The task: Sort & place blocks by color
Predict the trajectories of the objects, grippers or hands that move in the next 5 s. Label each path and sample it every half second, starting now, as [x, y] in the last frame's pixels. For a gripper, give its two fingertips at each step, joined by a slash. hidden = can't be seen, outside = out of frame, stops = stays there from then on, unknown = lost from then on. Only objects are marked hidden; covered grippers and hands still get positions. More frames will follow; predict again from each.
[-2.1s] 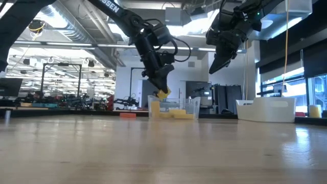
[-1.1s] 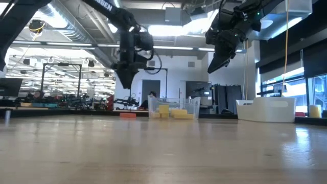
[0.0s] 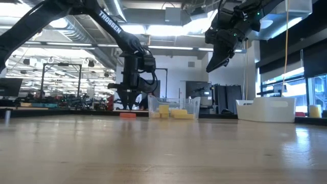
red block: [128, 116] [128, 116] [126, 116] [118, 117] [120, 118] stops
robot's left gripper: [127, 108]/[131, 109] [121, 113]/[124, 114] [117, 113]/[120, 114] [115, 113]/[117, 114] [118, 109]/[121, 111] [122, 84]/[121, 84] [124, 82]/[129, 83] [124, 81]/[131, 82] [119, 85]/[131, 86] [111, 107]/[127, 109] [113, 121]/[129, 121]

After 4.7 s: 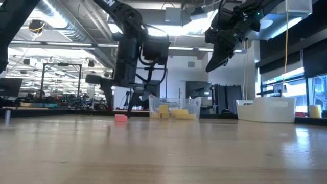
red block: [121, 118] [121, 118] [121, 118] [121, 118] [122, 114] [114, 97] [41, 41] hidden hidden hidden hidden
robot's left gripper: [111, 115]/[127, 117] [114, 121]/[128, 121] [114, 120]/[124, 121] [114, 120]/[123, 121] [116, 120]/[123, 122] [112, 102]/[116, 103] [47, 50]/[44, 45] outside outside outside outside
robot's right gripper: [206, 70]/[206, 71] [206, 70]/[206, 71] [206, 70]/[206, 71] [206, 70]/[206, 71] [206, 70]/[206, 71] [206, 69]/[205, 71] [206, 54]/[203, 57] [208, 50]/[204, 53] stops

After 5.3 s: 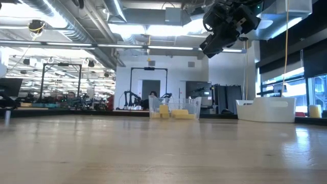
robot's left gripper: outside outside outside [57, 30]/[57, 30] outside outside outside outside outside outside outside
robot's right gripper: [208, 50]/[204, 53] [207, 50]/[204, 53] [201, 46]/[198, 49] [198, 41]/[197, 42] [218, 11]/[218, 11] outside outside outside outside [255, 35]/[255, 35] [251, 51]/[251, 51]

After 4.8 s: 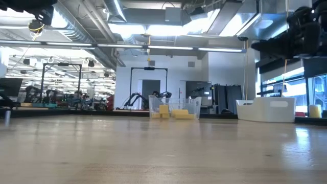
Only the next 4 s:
robot's left gripper: outside [60, 7]/[60, 7] [69, 33]/[69, 33] [73, 44]/[73, 44] [76, 46]/[75, 46] stops
robot's right gripper: [252, 44]/[252, 44] [251, 51]/[251, 51] [251, 51]/[251, 51] [251, 52]/[251, 52] [250, 59]/[250, 59] stops

